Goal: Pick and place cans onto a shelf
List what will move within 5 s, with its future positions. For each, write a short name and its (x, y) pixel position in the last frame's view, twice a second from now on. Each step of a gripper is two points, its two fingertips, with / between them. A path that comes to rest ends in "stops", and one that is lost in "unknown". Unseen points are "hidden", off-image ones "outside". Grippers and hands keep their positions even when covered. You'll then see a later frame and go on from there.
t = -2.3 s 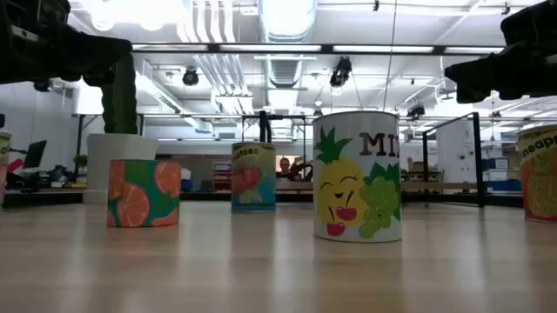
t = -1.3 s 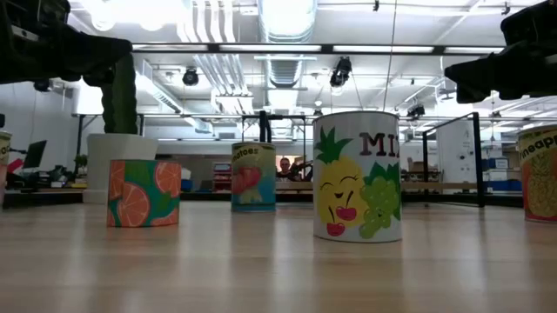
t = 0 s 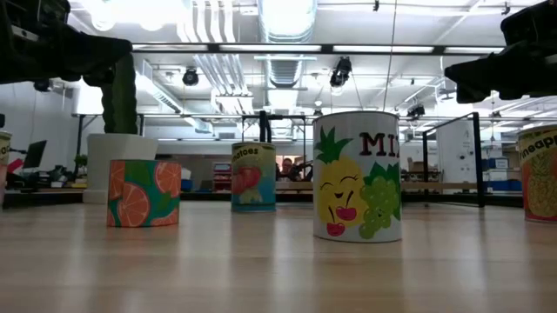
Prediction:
orange-patterned green can: (144, 193) (144, 193) (144, 193) (144, 193) (144, 193) (144, 193) (144, 193) (144, 193) (144, 193) (154, 182) (205, 126)
robot's left gripper: (131, 49)/(131, 49) (122, 1)/(122, 1) outside outside (173, 40)/(173, 40) (90, 67)/(90, 66) (129, 107)/(110, 93) (158, 132)/(135, 128) (162, 160)/(142, 166) (158, 175)/(138, 180) (166, 149)/(151, 148)
robot's right gripper: (450, 90)/(447, 91) (447, 70)/(444, 73) (447, 22)/(444, 26) outside outside outside outside/(442, 2) (443, 3)/(441, 6) stops

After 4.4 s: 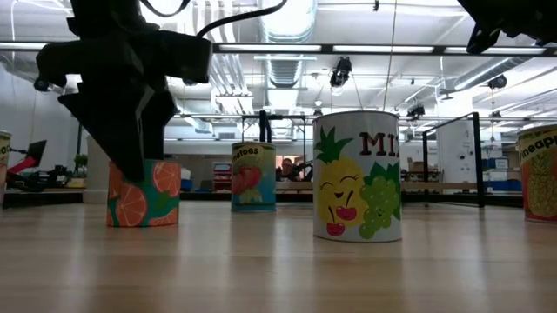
orange-patterned green can: (144, 193) (195, 138) (247, 82) (292, 60) (325, 89) (316, 133) (316, 157) (309, 160) (307, 164) stops
robot's left gripper: (158, 174)/(137, 181) (157, 168)/(140, 171) (224, 66)/(220, 46) (297, 40)/(304, 36) (318, 77)/(329, 81) (307, 123)/(321, 130) (308, 145)/(322, 149) (301, 147)/(315, 152) (299, 149)/(313, 154) (298, 145)/(313, 150) (338, 71)/(351, 75)
robot's right gripper: (443, 5)/(441, 7) (443, 5)/(441, 7) (443, 5)/(441, 7) (443, 6)/(441, 8) (442, 11)/(440, 14) (442, 13)/(440, 15) (442, 13)/(440, 16) (442, 13)/(440, 16) (442, 13)/(440, 16) (442, 13)/(440, 16) (428, 35)/(427, 38)

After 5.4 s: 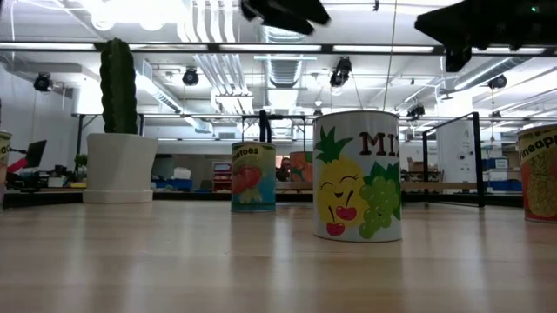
orange-patterned green can: (306, 167) (306, 167) (306, 167) (306, 167) (306, 167) (306, 167) (306, 167) (310, 167) (319, 167) (316, 167) (306, 166)
robot's left gripper: (307, 28)/(321, 19) (252, 14)/outside (256, 9)/(259, 6) (254, 21)/(254, 21) (259, 36)/(259, 36) (257, 41)/(257, 41) stops
robot's right gripper: (404, 39)/(403, 42) (374, 59)/(375, 60) (354, 103)/(355, 104) (340, 137)/(340, 137) (323, 138)/(323, 138) (298, 139)/(298, 139) (300, 151)/(300, 151) (310, 157)/(310, 156) (323, 136)/(324, 136) (333, 162)/(333, 163) (318, 139)/(318, 139)

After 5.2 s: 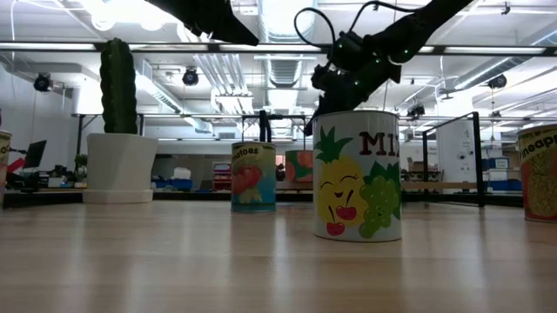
orange-patterned green can: (302, 166) (302, 166) (307, 167) (311, 167) (308, 167) (307, 167) (301, 167) (296, 167) (296, 167) (294, 163) (291, 164)
robot's right gripper: (306, 133)/(306, 134) (298, 147)/(298, 148) (307, 148)/(309, 149) (328, 154)/(329, 155) (321, 156)/(322, 157) (324, 152)/(325, 153) (319, 154)/(319, 155) (315, 151)/(316, 152) (294, 138)/(294, 139) (300, 153)/(301, 153) (306, 150)/(306, 150)

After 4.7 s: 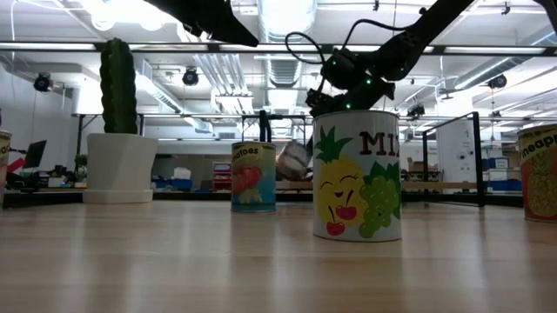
orange-patterned green can: (293, 161) (289, 167) (285, 167) (282, 168) (281, 168) (280, 168) (291, 169) (287, 168) (290, 168) (295, 168) hidden
robot's left gripper: (256, 44)/(256, 44) (256, 44)/(256, 44) (246, 62)/(246, 62) (245, 61)/(245, 61) (246, 59)/(246, 59) (246, 57)/(246, 57) (247, 56)/(247, 56) stops
robot's right gripper: (305, 157)/(306, 157) (305, 142)/(306, 142) (300, 135)/(301, 136) (286, 143)/(287, 143) (285, 142)/(286, 142) (275, 153)/(276, 153) (301, 153)/(301, 153) (288, 130)/(289, 130) (277, 146)/(279, 146) (290, 158)/(291, 158) (301, 139)/(301, 139)

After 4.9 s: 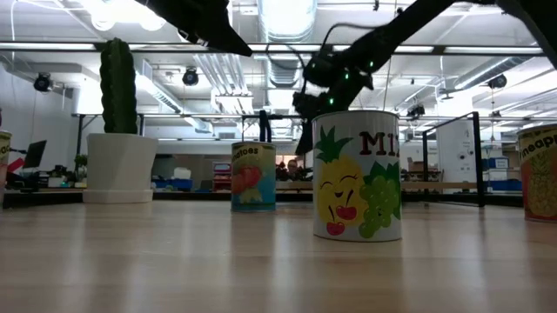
orange-patterned green can: hidden (405, 190) (404, 190) (406, 191) (406, 191) (406, 191) (405, 166) (402, 102) (400, 38) (400, 27) (401, 32)
robot's left gripper: (250, 53)/(250, 53) (250, 51)/(250, 51) (251, 48)/(251, 48) (251, 48)/(251, 48) (251, 48)/(251, 48) (251, 48)/(251, 48) (251, 48)/(251, 48) outside (313, 1)/outside (352, 36)/outside (366, 57)/(369, 9)
robot's right gripper: (299, 150)/(300, 151) (332, 104)/(332, 105) (404, 129)/(405, 130) (406, 139)/(413, 141) (397, 161)/(420, 162) (398, 183)/(417, 180) (406, 178)/(416, 177) (423, 63)/(399, 86) (427, 18)/(382, 10) (427, 39)/(381, 28) (426, 40)/(381, 26)

